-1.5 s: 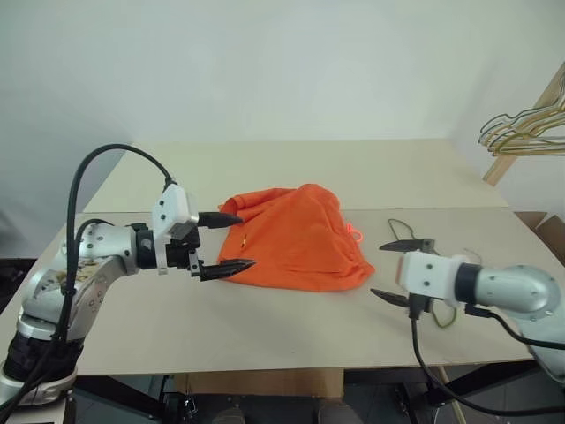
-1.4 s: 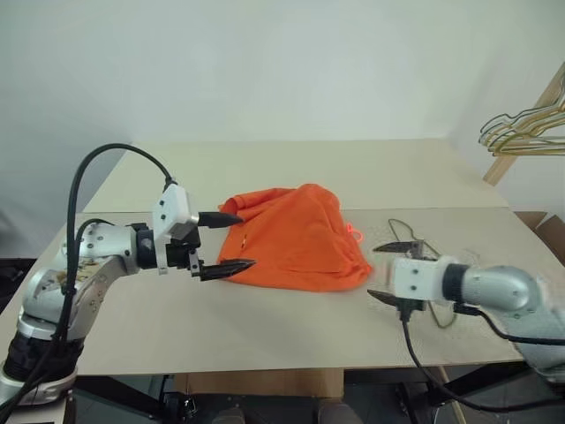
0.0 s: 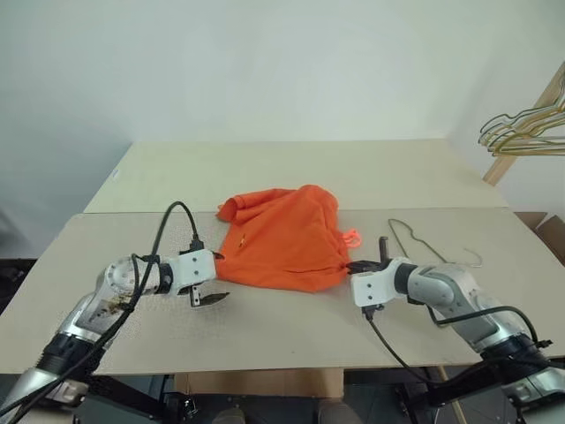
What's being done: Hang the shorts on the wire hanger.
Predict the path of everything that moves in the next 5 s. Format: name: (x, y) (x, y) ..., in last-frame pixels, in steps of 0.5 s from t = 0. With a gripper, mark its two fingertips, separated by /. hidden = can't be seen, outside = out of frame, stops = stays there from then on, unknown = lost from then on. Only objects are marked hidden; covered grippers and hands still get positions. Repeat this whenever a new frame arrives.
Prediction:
orange shorts: (285, 240) (286, 239) (279, 255) (283, 198) (296, 121) (296, 196) (261, 256) (275, 283) (275, 288) (278, 289) (282, 290)
green wire hanger: (434, 267) (434, 267) (425, 263) (421, 258) (419, 253) (396, 242) (406, 256) (412, 257) (415, 258) (418, 259) (421, 260)
left gripper: (224, 257)/(230, 293) (239, 260)/(237, 276) (215, 285)/(215, 291) (210, 190)/(209, 195) (229, 69)/(228, 74) (237, 200)/(236, 206) (190, 329)/(188, 334) (217, 364)/(215, 369) (223, 324)/(221, 350) (234, 279)/(234, 305) (245, 234)/(247, 261)
right gripper: (346, 265)/(347, 271) (344, 264)/(345, 270) (349, 287)/(350, 294) (370, 194)/(371, 201) (391, 75)/(391, 82) (375, 203)/(375, 210) (342, 267)/(344, 274) (366, 305)/(371, 312) (388, 302)/(392, 314) (412, 296)/(414, 305) (435, 290)/(437, 297)

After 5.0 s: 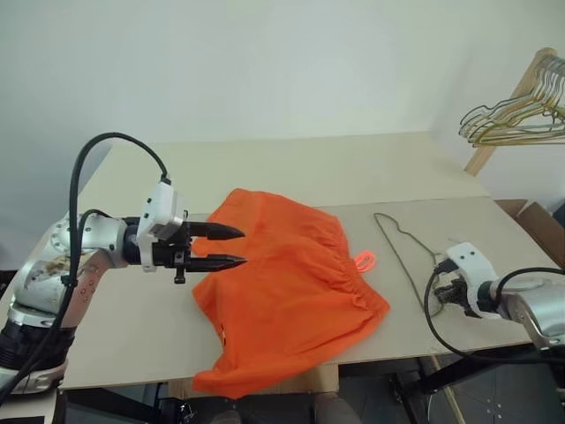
orange shorts: (282, 290) (282, 290) (273, 294) (264, 298) (260, 300) (260, 300) (264, 298) (272, 294) (275, 293) (279, 291) (280, 291)
green wire hanger: (421, 260) (472, 194) (364, 204) (340, 206) (334, 212) (330, 216) (329, 224) (330, 229) (332, 225) (333, 222) (350, 231)
left gripper: (245, 234)/(247, 261) (258, 202)/(264, 225) (264, 150)/(276, 187) (284, 207)/(286, 234) (288, 233)/(289, 237) (285, 234)/(285, 239) (280, 231)/(280, 236) (275, 226)/(275, 231) (276, 225)/(275, 229) (277, 224)/(275, 228) (275, 226)/(273, 237)
right gripper: (435, 290)/(437, 297) (443, 250)/(445, 268) (405, 226)/(407, 231) (392, 216)/(393, 220) (387, 214)/(387, 221) (386, 207)/(384, 224) (387, 213)/(381, 238) (384, 223)/(377, 255) (378, 236)/(374, 257) (373, 250)/(371, 259) (383, 273)/(383, 277)

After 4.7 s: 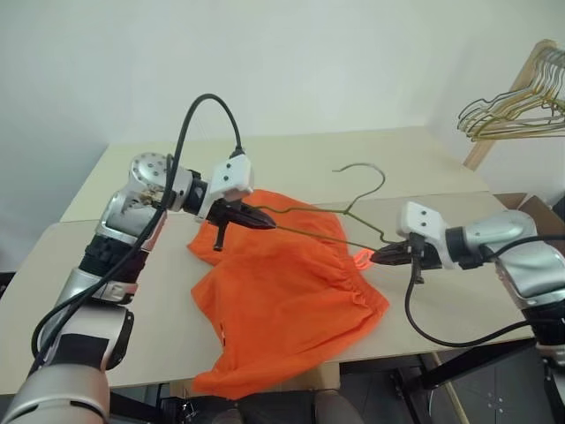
orange shorts: (280, 291) (280, 291) (280, 291) (280, 291) (280, 291) (277, 290) (275, 289) (272, 290) (273, 290) (273, 290) (265, 292)
green wire hanger: (334, 221) (367, 240) (408, 262) (435, 278) (430, 282) (423, 284) (418, 280) (414, 282) (414, 288) (422, 298) (420, 304)
left gripper: (277, 223)/(275, 228) (275, 225)/(272, 243) (272, 223)/(269, 257) (272, 223)/(269, 266) (270, 226)/(266, 269) (267, 227)/(264, 271) (264, 226)/(261, 270) (262, 227)/(260, 271) (258, 229)/(257, 272) stops
right gripper: (371, 255)/(370, 260) (394, 287)/(394, 292) (422, 324)/(422, 329) (441, 348)/(442, 352) (443, 354)/(444, 358) (441, 356)/(442, 360) (434, 348)/(435, 352) (434, 352)/(435, 356) (440, 363)/(442, 367) (449, 372)/(451, 376) (453, 381)/(455, 386)

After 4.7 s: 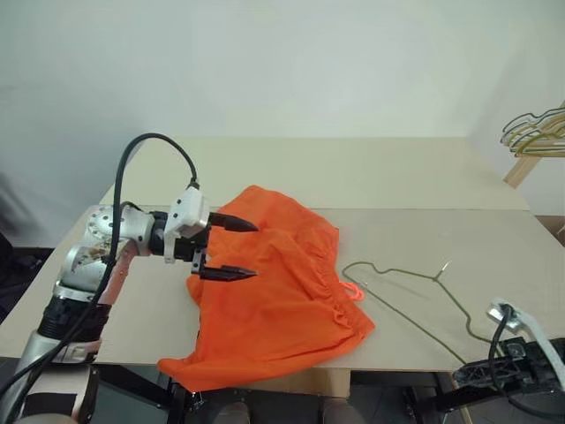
orange shorts: (272, 291) (260, 292) (252, 292) (252, 290) (248, 285) (247, 285) (250, 282) (253, 280) (253, 284) stops
green wire hanger: (426, 302) (415, 306) (390, 310) (388, 314) (360, 296) (349, 288) (348, 285) (347, 282) (348, 274) (347, 261) (341, 254)
left gripper: (259, 230)/(257, 274) (261, 234)/(258, 278) (260, 235)/(257, 280) (263, 235)/(260, 281) (265, 233)/(262, 279) (265, 231)/(263, 277) (264, 232)/(261, 278) (263, 232)/(260, 278) (268, 246)/(263, 291) (267, 249)/(261, 295) (267, 252)/(261, 298)
right gripper: (453, 375)/(455, 379) (453, 386)/(455, 390) (426, 390)/(428, 394) (423, 391)/(424, 395) (387, 363)/(388, 367) (373, 352)/(374, 357) (370, 348)/(371, 352) (367, 344)/(368, 348) (362, 332)/(363, 337) (356, 314)/(358, 318) (350, 307)/(352, 310)

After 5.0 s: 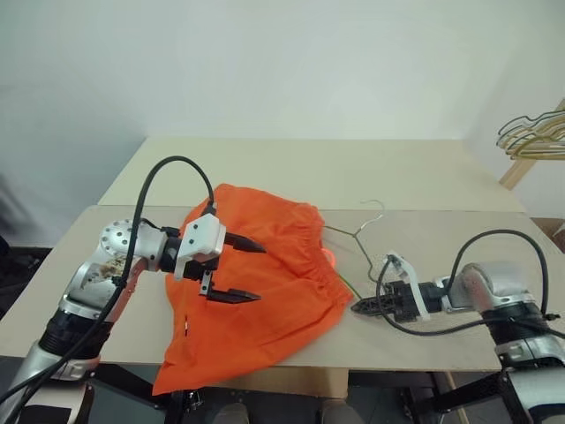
orange shorts: (252, 285) (252, 283) (239, 301) (230, 304) (231, 300) (232, 296) (232, 291) (261, 247) (281, 254) (276, 271) (265, 279)
green wire hanger: (341, 254) (331, 247) (334, 282) (347, 291) (335, 272) (326, 256) (317, 240) (359, 184) (367, 196) (351, 229) (340, 242)
left gripper: (267, 252)/(261, 298) (264, 254)/(259, 300) (262, 254)/(256, 300) (268, 252)/(262, 298) (264, 255)/(257, 302) (264, 255)/(258, 302) (265, 254)/(259, 301) (263, 218)/(257, 264) (274, 191)/(270, 238) (267, 183)/(262, 231) (256, 187)/(247, 231)
right gripper: (350, 307)/(352, 310) (344, 298)/(346, 302) (363, 347)/(365, 351) (365, 360)/(367, 364) (356, 331)/(357, 335) (342, 311)/(343, 315) (328, 291)/(329, 295) (345, 249)/(346, 254) (368, 268)/(369, 272) (365, 295)/(366, 300) (360, 308)/(360, 312)

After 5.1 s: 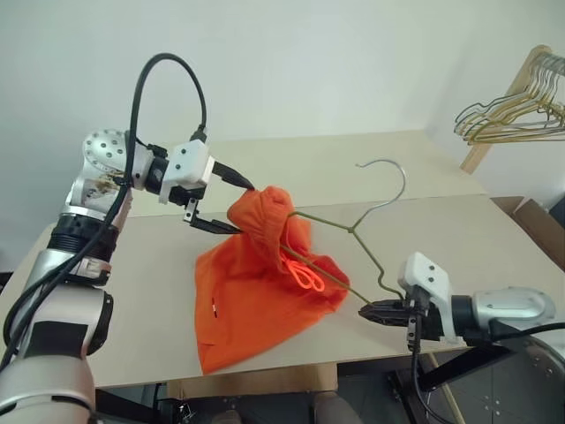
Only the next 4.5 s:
green wire hanger: (337, 245) (329, 247) (329, 249) (329, 247) (326, 246) (324, 242) (323, 234) (320, 210) (325, 196) (328, 195)
left gripper: (254, 188)/(245, 231) (294, 178)/(269, 224) (267, 210)/(245, 256) (265, 212)/(245, 256) (263, 219)/(249, 250) (262, 228)/(256, 245) (261, 233)/(260, 238) (260, 222)/(260, 227) (263, 214)/(263, 219) (265, 212)/(265, 218)
right gripper: (358, 310)/(359, 314) (358, 310)/(358, 314) (359, 312)/(360, 316) (365, 307)/(365, 311) (379, 290)/(372, 303) (398, 268)/(381, 291) (411, 256)/(386, 285) (404, 284)/(376, 303) (349, 268)/(327, 283) (320, 275)/(317, 278)

